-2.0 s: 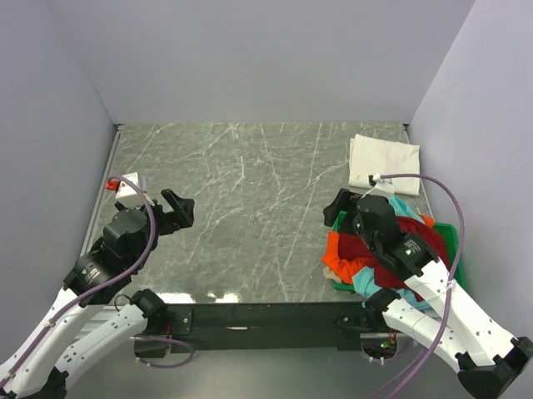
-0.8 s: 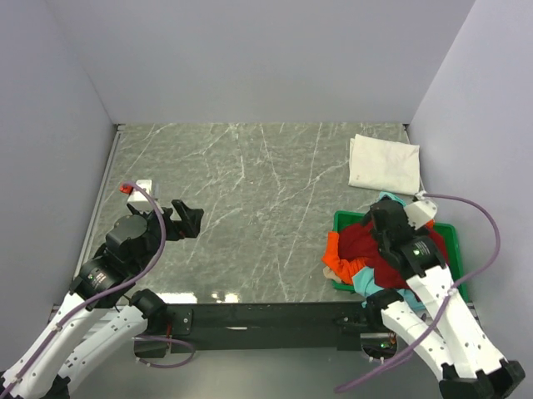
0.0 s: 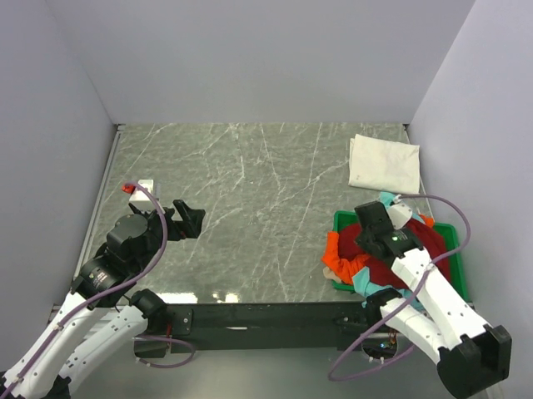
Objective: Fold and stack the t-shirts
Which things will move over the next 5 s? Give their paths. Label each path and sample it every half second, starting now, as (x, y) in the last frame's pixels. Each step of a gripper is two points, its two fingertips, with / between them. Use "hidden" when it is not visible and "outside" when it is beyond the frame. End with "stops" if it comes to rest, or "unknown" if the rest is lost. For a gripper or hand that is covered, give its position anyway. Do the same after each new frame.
dark red t-shirt: (394, 251) (398, 248) (396, 226) (306, 191) (258, 176) (264, 204) (264, 204) (264, 204) (264, 204) (261, 202) (247, 195)
robot's left gripper: (175, 209)/(203, 210) (175, 209)/(204, 210) (175, 209)/(204, 209) (177, 208)/(205, 210) (177, 209)/(206, 209) (184, 210)/(210, 208) (193, 223)/(213, 218) (193, 228)/(211, 223) (205, 226)/(215, 224) (211, 221)/(211, 221) (146, 139)/(146, 139)
robot's right gripper: (366, 241)/(366, 241) (399, 203)/(399, 203) (390, 151)/(390, 151) (271, 120)/(271, 120) (261, 90)/(261, 90) (288, 174)/(312, 177) (292, 210)/(311, 213) (282, 214)/(300, 217) (266, 203)/(284, 205) (277, 197)/(277, 197) (317, 157)/(317, 157)

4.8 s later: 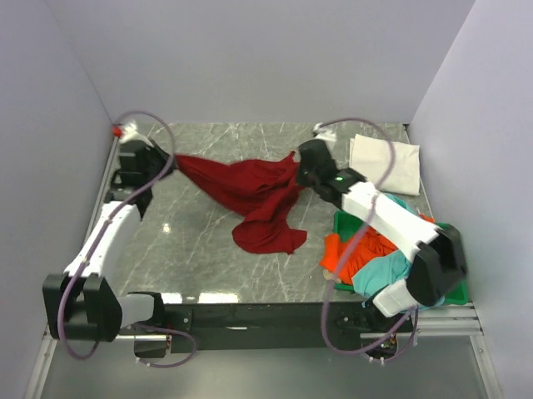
dark red t-shirt: (254, 198) (232, 190) (276, 190) (309, 190) (269, 199) stops
robot's left gripper: (175, 159)/(175, 159) (108, 142)/(108, 142) (125, 157)/(125, 157) (144, 172)/(144, 172) (153, 204)/(165, 188) (174, 217)/(191, 208) (179, 221)/(198, 216) (185, 222)/(202, 220) (187, 224)/(201, 222) (186, 219)/(198, 218) (190, 219)/(196, 219)
robot's right gripper: (300, 174)/(300, 174) (342, 164)/(342, 164) (352, 167)/(352, 167) (398, 101)/(398, 101) (290, 109)/(313, 110) (275, 176)/(295, 177) (266, 225)/(284, 225) (265, 240)/(283, 239) (265, 241)/(283, 241) stops

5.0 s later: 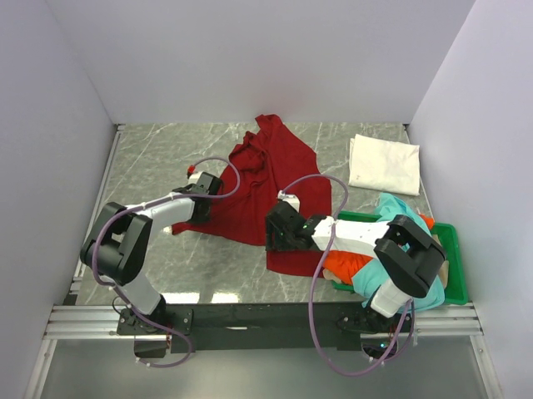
robot's left gripper: (191, 219)/(195, 219) (193, 214)/(193, 214) (181, 183)/(181, 183) (158, 190)/(169, 184) (174, 213)/(186, 207) (171, 215)/(184, 209) (176, 207)/(181, 205) (176, 194)/(176, 194) (154, 193)/(169, 186) (165, 211)/(177, 205) (167, 219)/(177, 214)
robot's right gripper: (267, 245)/(284, 244) (277, 244)/(278, 244) (278, 244)/(278, 244) (280, 245)/(280, 245) (280, 245)/(280, 245) (280, 246)/(280, 246) (280, 246)/(280, 246) (290, 245)/(290, 245) stops

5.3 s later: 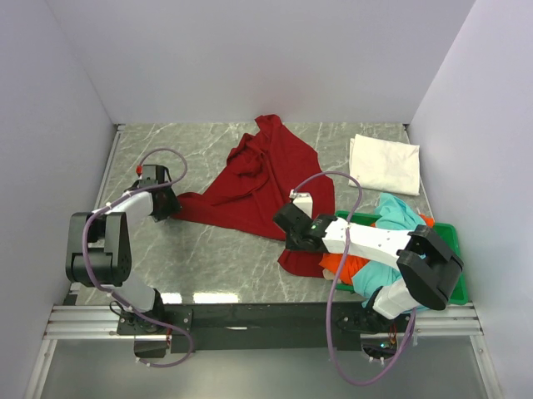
dark red t-shirt: (273, 195) (273, 195) (268, 197) (261, 200) (258, 201) (259, 203) (259, 203) (259, 203) (259, 201) (251, 181) (261, 184)
robot's left gripper: (167, 216)/(177, 211) (175, 212)/(178, 211) (173, 200)/(173, 200) (152, 194)/(152, 194) (151, 189)/(151, 189) (154, 189)/(154, 189) (155, 189)/(155, 189) (157, 189)/(157, 189) (158, 189)/(158, 189) (162, 171)/(162, 171) (117, 111)/(117, 111)
robot's right gripper: (293, 243)/(293, 243) (292, 243)/(292, 243) (281, 241)/(281, 241) (258, 252)/(270, 250) (296, 281)/(306, 279) (289, 286)/(300, 284) (286, 290)/(297, 289) (284, 293)/(294, 292) (289, 289)/(289, 289) (305, 198)/(305, 198) (375, 127)/(375, 127)

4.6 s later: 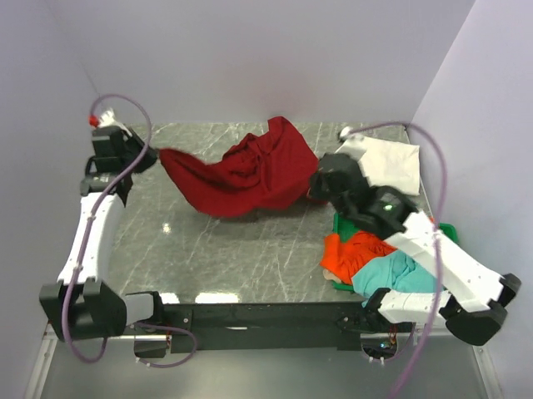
dark red t-shirt: (248, 175) (264, 186) (261, 199) (248, 202) (250, 150) (250, 178) (237, 215) (204, 212) stops
robot's left gripper: (158, 152)/(158, 152) (104, 110)/(104, 110) (97, 111)/(97, 111) (137, 116)/(137, 116) (87, 100)/(87, 100) (22, 111)/(22, 111) (131, 140)/(146, 128) (136, 155)/(156, 140) (145, 168)/(165, 153) (146, 170)/(168, 157) (144, 176)/(167, 163)
robot's right gripper: (311, 178)/(311, 178) (398, 120)/(398, 120) (412, 96)/(412, 96) (328, 70)/(328, 70) (378, 59)/(378, 59) (468, 48)/(468, 48) (294, 59)/(310, 60) (295, 136)/(315, 141) (256, 164)/(276, 163) (280, 174)/(295, 174) (279, 180)/(292, 180)

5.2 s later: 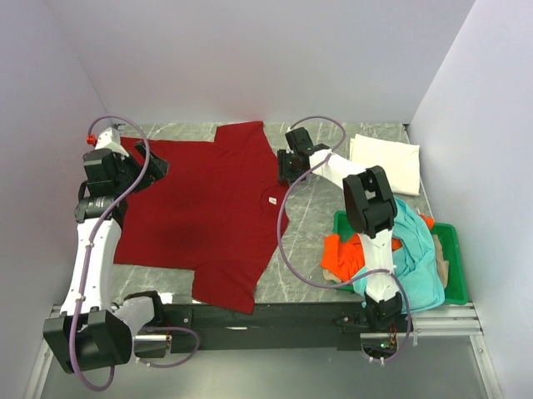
dark red t-shirt: (202, 211) (204, 210) (214, 206) (222, 203) (224, 202) stops
robot's left gripper: (144, 176)/(167, 163) (148, 182)/(170, 169) (158, 189)/(179, 176) (165, 200)/(186, 188) (165, 188)/(186, 177) (127, 219)/(144, 197) (112, 255)/(119, 230) (113, 256)/(117, 240) (114, 257)/(117, 245) (113, 253)/(116, 242) (117, 244)/(117, 244)
robot's right gripper: (279, 181)/(289, 181) (285, 178)/(285, 178) (301, 170)/(301, 170) (310, 168)/(310, 168) (320, 167)/(320, 167) (315, 164)/(329, 167) (307, 179)/(320, 181) (299, 183)/(312, 184) stops

